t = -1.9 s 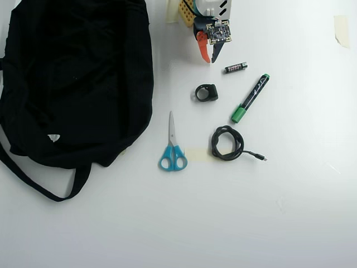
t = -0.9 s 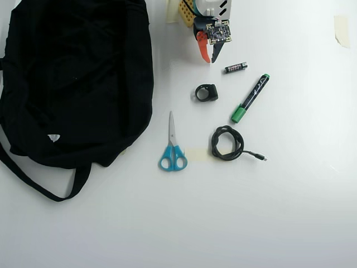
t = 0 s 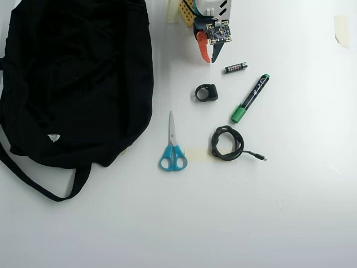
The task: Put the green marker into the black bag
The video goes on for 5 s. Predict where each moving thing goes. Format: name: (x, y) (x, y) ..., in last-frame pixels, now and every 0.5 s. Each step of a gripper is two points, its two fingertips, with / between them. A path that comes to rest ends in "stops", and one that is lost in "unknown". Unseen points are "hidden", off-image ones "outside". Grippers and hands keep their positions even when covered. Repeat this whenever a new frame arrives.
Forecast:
gripper: (213, 62)/(213, 62) (213, 62)/(213, 62) (213, 62)/(213, 62) (213, 62)/(213, 62) (216, 64)/(216, 64) (226, 60)/(226, 60) (245, 63)/(245, 63) (276, 60)/(276, 60) (294, 67)/(294, 67) (285, 80)/(285, 80) (290, 77)/(290, 77)

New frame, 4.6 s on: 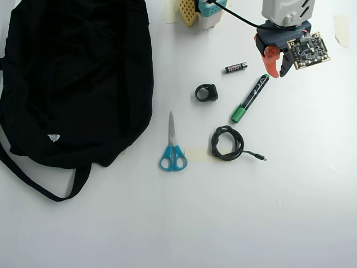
gripper: (285, 81)/(285, 81) (287, 78)/(287, 78) (286, 77)/(286, 77) (283, 74)/(283, 74) (266, 70)/(265, 70) (281, 70)/(273, 80) (276, 75)/(267, 86) (275, 86)/(267, 96) (271, 92)/(263, 103) (267, 93)/(258, 103) (266, 95)/(257, 105)

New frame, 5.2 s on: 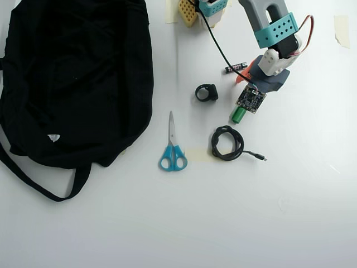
green marker: (250, 99) (250, 99) (250, 99) (252, 100) (252, 100) (255, 96) (258, 90) (261, 85) (255, 77) (220, 73) (146, 53)
gripper: (263, 92)/(254, 102) (262, 93)/(253, 103) (263, 92)/(255, 101) (263, 91)/(261, 94) (263, 91)/(261, 94) (266, 88)/(264, 90) (271, 86)/(269, 89) (271, 75)/(269, 78) (265, 71)/(263, 74) (240, 72)/(237, 74) (156, 65)/(152, 65)

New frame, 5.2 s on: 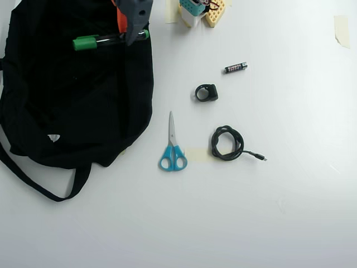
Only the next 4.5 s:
green marker: (111, 40) (98, 51) (85, 62) stops
gripper: (126, 50)/(121, 49) (91, 60)/(84, 56) (211, 70)/(211, 70) (226, 59)/(226, 59) (221, 57)/(221, 57) (217, 60)/(217, 60) (214, 61)/(214, 61) stops

